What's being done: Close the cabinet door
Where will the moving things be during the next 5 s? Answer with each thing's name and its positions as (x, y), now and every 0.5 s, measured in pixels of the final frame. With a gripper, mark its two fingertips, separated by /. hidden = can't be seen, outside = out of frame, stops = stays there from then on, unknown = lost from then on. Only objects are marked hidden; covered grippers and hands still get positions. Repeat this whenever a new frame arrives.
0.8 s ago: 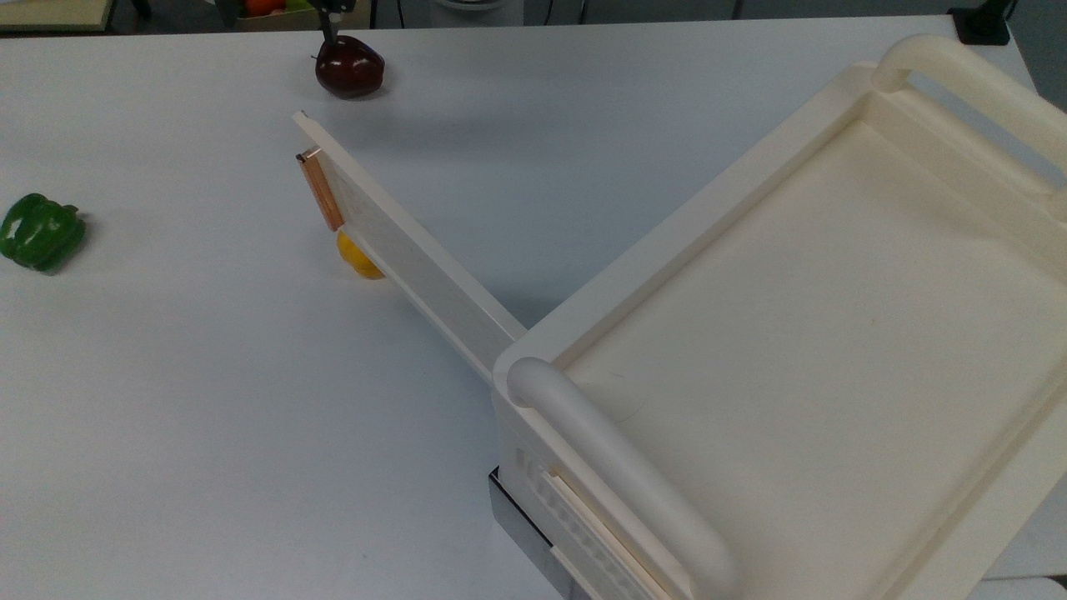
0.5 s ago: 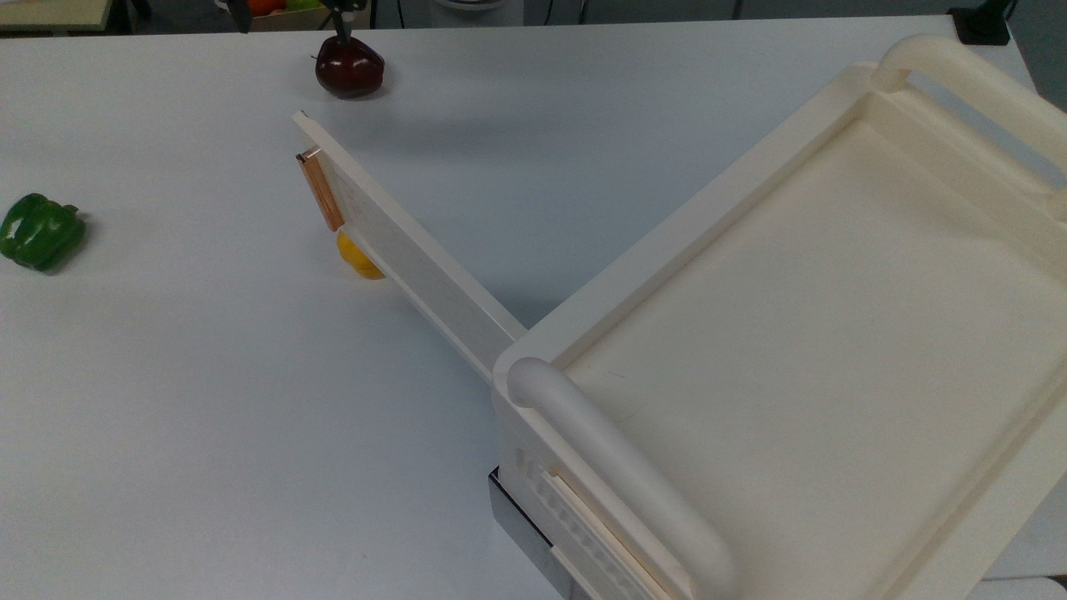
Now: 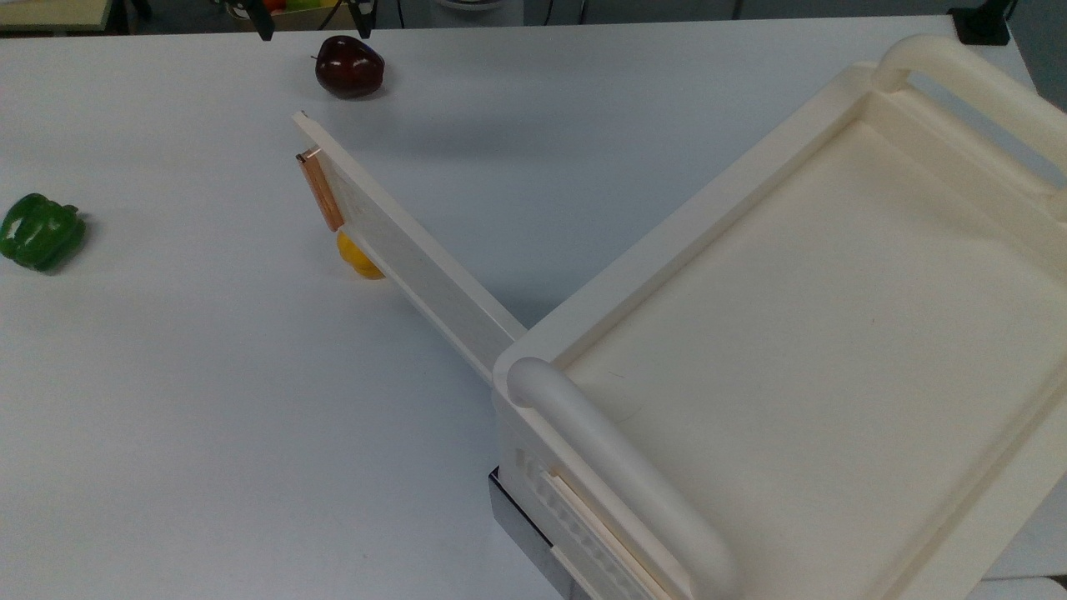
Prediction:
white cabinet door with copper handle: (412, 267) (412, 267) (412, 267) (412, 267) (412, 267) (499, 228) (603, 230) (646, 252) (657, 261) (664, 267) hidden
gripper: (280, 40)/(368, 38) (296, 50)/(366, 40) (329, 70)/(330, 70) (285, 160)/(286, 160) (249, 221)/(250, 221) (315, 258)/(316, 257) (413, 259)/(414, 259) (551, 250)/(551, 249) (665, 229)/(665, 229) (715, 232)/(716, 231) (721, 237)/(721, 236)

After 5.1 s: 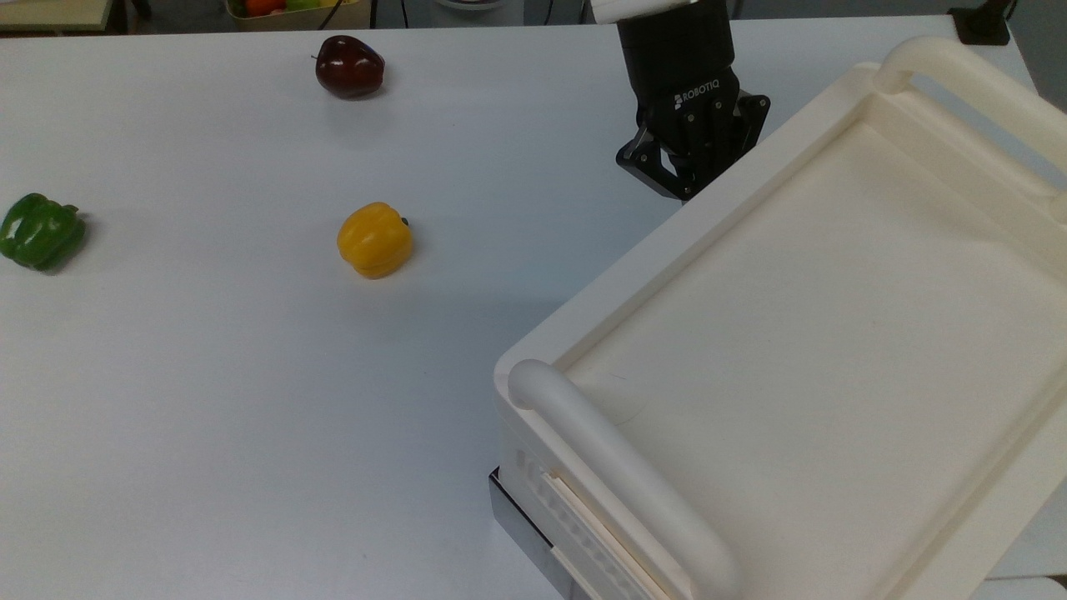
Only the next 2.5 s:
gripper: (719, 238)/(720, 237) (630, 216)/(631, 215) (475, 86)/(482, 85) (362, 30)/(442, 27) (278, 7)/(366, 13) outside/(363, 6)

